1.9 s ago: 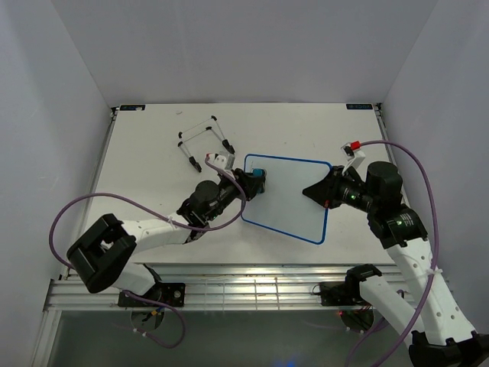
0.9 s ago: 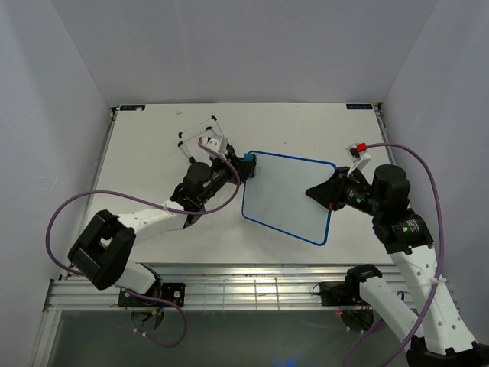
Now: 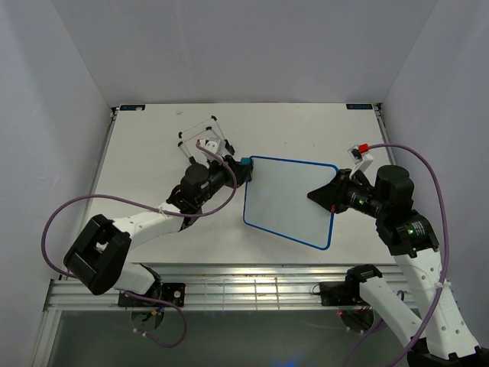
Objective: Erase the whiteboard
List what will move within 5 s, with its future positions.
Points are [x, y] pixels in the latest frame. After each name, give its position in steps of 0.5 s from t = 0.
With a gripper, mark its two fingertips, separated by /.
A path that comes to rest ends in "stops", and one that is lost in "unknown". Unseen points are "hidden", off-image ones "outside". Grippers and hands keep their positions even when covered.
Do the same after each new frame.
blue-framed whiteboard: [290, 200] [288, 193] [290, 190] [288, 194] [286, 193] [284, 188] [289, 180] [296, 174] [300, 174] [292, 181] [283, 191]
teal bone-shaped eraser: [246, 169] [268, 181] [264, 172] [253, 171] [263, 182] [251, 184] [223, 190] [229, 209] [236, 214] stops
robot's left gripper: [245, 164]/[252, 166] [266, 176]/[273, 179] [262, 166]/[269, 169] [243, 161]/[250, 163] [302, 188]/[309, 193] [242, 178]/[251, 179] [211, 179]/[220, 178] [220, 212]/[229, 210] [217, 205]/[240, 202] [218, 157]/[231, 168] [237, 181]/[232, 199]
robot's right gripper: [308, 193]/[308, 193] [305, 186]/[305, 186] [306, 186]/[306, 185] [306, 189]/[307, 189] [302, 187]/[303, 187] [302, 183]/[302, 183] [306, 177]/[306, 177] [315, 171]/[315, 170] [316, 172]/[316, 172] [311, 178]/[311, 178] [309, 187]/[309, 187]

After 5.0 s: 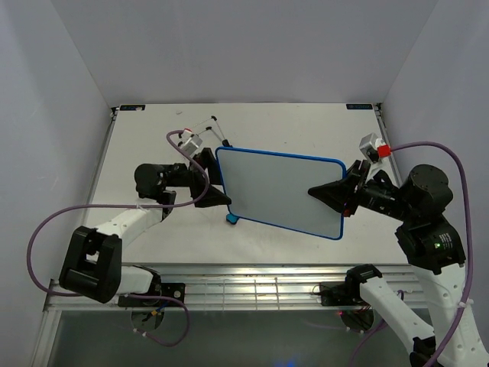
blue-framed whiteboard: [282, 192] [278, 199] [277, 191] [267, 149] [231, 116] [215, 119] [205, 122] [203, 125] [203, 129] stops
robot's left gripper: [237, 182]/[232, 199] [234, 189]/[232, 192] [230, 196]/[229, 196] [231, 161]/[232, 161] [204, 128]/[205, 128] [184, 131]/[185, 131] [178, 133]/[178, 133] [177, 136]/[177, 136] [177, 140]/[178, 140] [178, 142]/[178, 142] [176, 144]/[177, 145]
robot's right gripper: [309, 187]/[309, 187] [307, 193]/[307, 193] [304, 195]/[316, 174] [343, 165]/[373, 162] [327, 194]/[353, 188] [321, 202]/[345, 191] [319, 203]/[342, 191] stops

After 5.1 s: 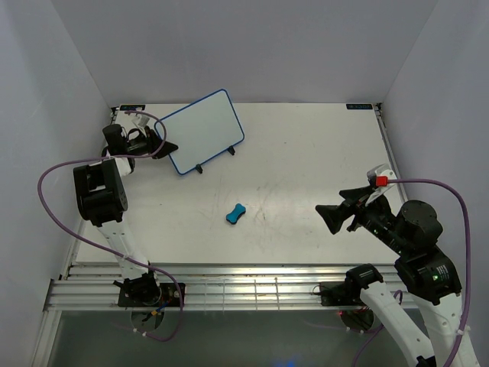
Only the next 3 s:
robot's left gripper: [174, 143]/[178, 146] [169, 146]/[179, 152] [154, 140]/[170, 143] [120, 133]/[142, 123] [123, 166]/[151, 159] [127, 185]/[156, 183] [132, 185]/[161, 185]
robot's right gripper: [316, 205]/[338, 191] [316, 206]/[337, 192] [314, 205]/[335, 192] [315, 193]/[339, 186] [332, 185]/[360, 183] [343, 189]/[372, 187] [341, 192]/[370, 190]

